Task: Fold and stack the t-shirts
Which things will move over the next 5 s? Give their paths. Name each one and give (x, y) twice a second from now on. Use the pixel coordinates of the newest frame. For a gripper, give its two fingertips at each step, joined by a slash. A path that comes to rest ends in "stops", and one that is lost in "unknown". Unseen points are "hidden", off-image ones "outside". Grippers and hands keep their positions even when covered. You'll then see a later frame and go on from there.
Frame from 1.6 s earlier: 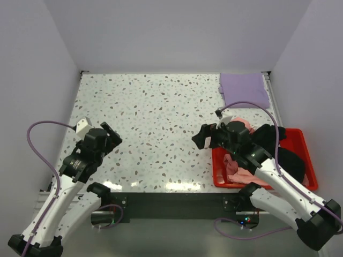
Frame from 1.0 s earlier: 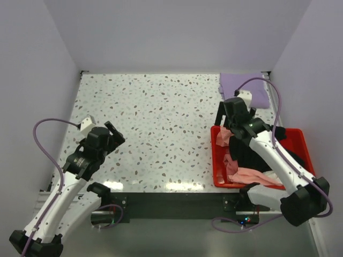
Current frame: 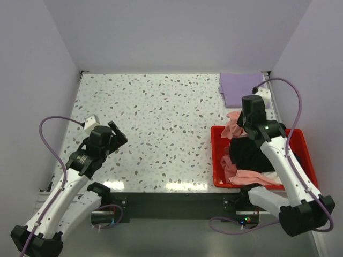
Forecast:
salmon-pink t-shirt: (244, 153) (232, 122) (220, 92) (198, 86) (172, 111) (154, 129) (154, 129) (154, 129) (153, 130) (151, 132) (150, 134)
robot's left gripper: (107, 146)/(124, 135) (109, 144)/(126, 134) (111, 143)/(127, 134) (109, 138)/(125, 129) (100, 142)/(117, 131) (107, 146)/(124, 135) (110, 151)/(121, 141) (122, 145)/(126, 140) (124, 141)/(124, 141) (118, 139)/(118, 139) (117, 141)/(117, 141)
robot's right gripper: (243, 117)/(245, 118) (252, 84)/(254, 85) (244, 49)/(246, 49) (175, 20)/(176, 19) (146, 61)/(147, 61) (185, 102)/(197, 107) (189, 109)/(204, 108) (181, 120)/(195, 116) (181, 119)/(197, 114) (171, 113)/(187, 106) (161, 112)/(175, 103)

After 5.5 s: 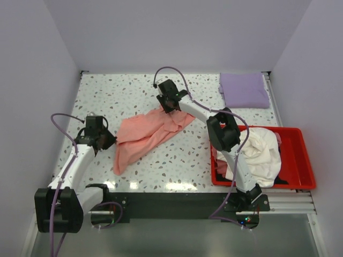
salmon-pink t-shirt: (149, 134) (146, 131) (144, 125) (142, 115) (141, 126) (146, 136) (151, 136) (156, 133) (156, 133) (155, 132) (149, 129)
robot's left gripper: (115, 141)/(116, 140) (116, 139)/(116, 139) (102, 109)/(102, 109) (35, 89)/(35, 89) outside (30, 66)/(30, 66) (87, 101)/(101, 91) (92, 111)/(107, 98) (114, 135)/(129, 125) (118, 143)/(133, 134) (113, 126)/(126, 116)
robot's right gripper: (167, 109)/(171, 107) (170, 109)/(170, 109) (178, 88)/(178, 88) (210, 75)/(211, 74) (242, 82)/(243, 81) (201, 57)/(201, 56) (174, 93)/(187, 87) (176, 92)/(191, 86) (174, 132)/(188, 126) (176, 136)/(192, 131) (168, 145)/(182, 139)

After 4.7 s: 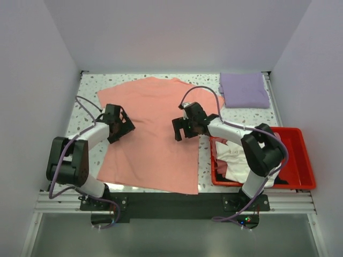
salmon-pink t-shirt: (153, 132) (146, 128) (142, 126) (139, 129) (138, 130) (141, 127) (149, 122) (152, 120) stops
robot's left gripper: (118, 139)/(132, 130) (110, 120)/(124, 111) (108, 109)/(122, 101) (99, 114)/(113, 103) (97, 144)/(111, 132) (95, 133)/(108, 122) (98, 113)/(111, 104) (103, 112)/(117, 103) (98, 142)/(111, 129) (96, 164)/(106, 149) (92, 163)/(101, 146)
robot's right gripper: (175, 139)/(191, 134) (156, 153)/(170, 145) (123, 176)/(134, 164) (133, 135)/(147, 125) (147, 109)/(160, 102) (159, 107)/(173, 102) (179, 109)/(194, 107) (182, 111)/(198, 109) (168, 144)/(183, 135) (169, 175)/(182, 163) (167, 188)/(180, 175)

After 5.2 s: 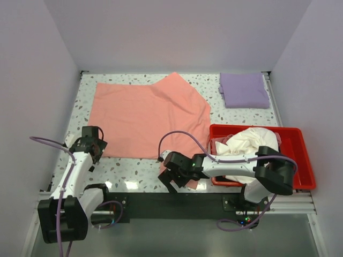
salmon-pink t-shirt: (153, 124) (152, 124) (152, 124) (152, 124) (152, 125) (151, 127) (150, 129) (149, 130) (149, 131) (149, 131) (147, 126)
robot's left gripper: (92, 166)/(100, 149) (87, 168)/(93, 151) (78, 165)/(83, 149) (80, 159)/(84, 150) (83, 153)/(83, 153) (80, 161)/(80, 161) (80, 165)/(80, 165) (79, 167)/(79, 167) (78, 168)/(78, 168) (78, 165)/(78, 165) (79, 154)/(79, 154)
robot's right gripper: (169, 191)/(182, 178) (166, 183)/(180, 169) (169, 176)/(184, 164) (169, 175)/(183, 164) (170, 175)/(185, 163) (175, 188)/(185, 173) (182, 191)/(190, 180) (186, 187)/(188, 184) (187, 188)/(187, 188) (186, 175)/(186, 175) (183, 138)/(183, 138)

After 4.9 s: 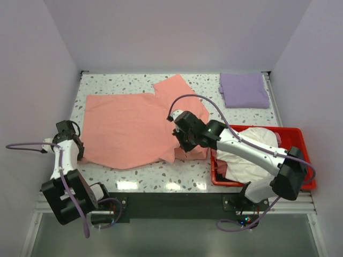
salmon-pink t-shirt: (147, 127) (146, 122) (146, 120) (146, 119) (146, 119) (146, 119) (146, 119) (146, 119) (146, 119) (146, 126) (144, 139)
robot's left gripper: (79, 157)/(79, 157) (79, 144)/(79, 144) (81, 140)/(81, 140) (76, 136)/(79, 123) (81, 129)/(87, 111) (97, 142)/(107, 127) (101, 142)/(112, 128) (102, 138)/(113, 124) (104, 137)/(116, 124) (100, 145)/(112, 132) (94, 161)/(104, 146)
robot's right gripper: (182, 146)/(182, 146) (184, 125)/(184, 125) (183, 113)/(183, 113) (176, 110)/(183, 105) (174, 116)/(189, 109) (166, 132)/(179, 127) (151, 122)/(164, 119) (156, 117)/(170, 114) (176, 133)/(192, 129) (176, 147)/(192, 142) (174, 162)/(191, 156)

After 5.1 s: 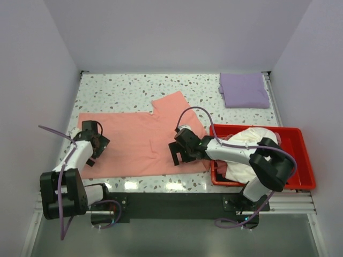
robot's left gripper: (93, 161)/(104, 146) (85, 130)/(95, 114) (78, 117)/(88, 104) (79, 116)/(86, 108) (79, 117)/(84, 111) (81, 116)/(81, 116) (84, 120)/(84, 120) stops
robot's right gripper: (174, 162)/(191, 156) (168, 138)/(186, 134) (183, 134)/(200, 131) (183, 135)/(200, 132) (183, 135)/(200, 132) (183, 136)/(200, 133) (172, 102)/(189, 101) (169, 93)/(184, 92) (170, 90)/(184, 89) (174, 91)/(179, 91) (177, 96)/(177, 96)

